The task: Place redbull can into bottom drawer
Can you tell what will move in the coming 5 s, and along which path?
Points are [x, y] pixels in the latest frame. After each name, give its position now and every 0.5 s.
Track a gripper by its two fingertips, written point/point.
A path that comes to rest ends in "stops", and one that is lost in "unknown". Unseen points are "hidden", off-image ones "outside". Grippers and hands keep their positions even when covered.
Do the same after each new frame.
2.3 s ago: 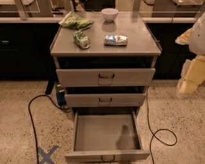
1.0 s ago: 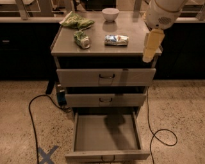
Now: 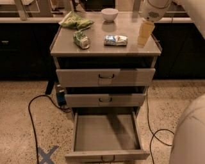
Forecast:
redbull can: [116, 40] [116, 40] [116, 40] [116, 40] [116, 40] [116, 40] [116, 40] [116, 40] [114, 41] [112, 43] [110, 44]
robot gripper: [140, 47]/[140, 14] [132, 47]/[133, 14] [124, 47]/[126, 15] [118, 47]/[121, 16] [117, 49]/[120, 18] [116, 50]/[120, 20] [115, 52]/[119, 23] [114, 55]/[118, 27] [114, 55]/[118, 31] [114, 54]/[118, 35] [115, 53]/[118, 40]

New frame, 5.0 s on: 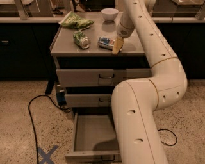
redbull can: [110, 44] [109, 40] [109, 35] [111, 43] [114, 50] [116, 61] [119, 77] [120, 82] [120, 98] [117, 115] [116, 123]
robot gripper: [115, 53]/[118, 40] [115, 48]/[118, 36] [116, 44]/[119, 32] [119, 51]/[121, 39] [122, 59]/[123, 46] [125, 70]/[125, 57] [128, 85]/[127, 72] [129, 90]/[127, 77] [129, 106]/[127, 93] [125, 123]/[124, 111] [124, 131]/[122, 119]

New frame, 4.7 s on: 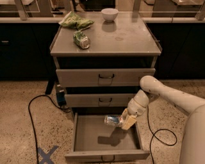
redbull can: [116, 121] [115, 124] [115, 138] [113, 149] [112, 147] [112, 135] [112, 123] [113, 116] [111, 115] [109, 123] [108, 127]
robot gripper: [124, 129]/[122, 117] [124, 131]/[122, 120] [122, 146]/[121, 134] [119, 157]/[119, 146] [118, 155]/[119, 144] [117, 143]/[119, 133] [117, 131]/[118, 121] [117, 124]/[119, 116] [114, 123]/[117, 115] [111, 130]/[114, 122] [111, 134]/[113, 127]

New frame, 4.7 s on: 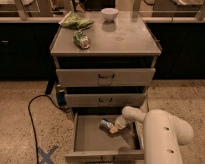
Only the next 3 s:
redbull can: [108, 125] [108, 128] [107, 131] [106, 134] [105, 137] stops
robot gripper: [111, 132]/[114, 124] [111, 135]/[113, 128] [110, 138]/[112, 131] [109, 141]/[111, 133] [108, 144]/[110, 136] [108, 144]/[110, 135] [107, 145]/[110, 133]

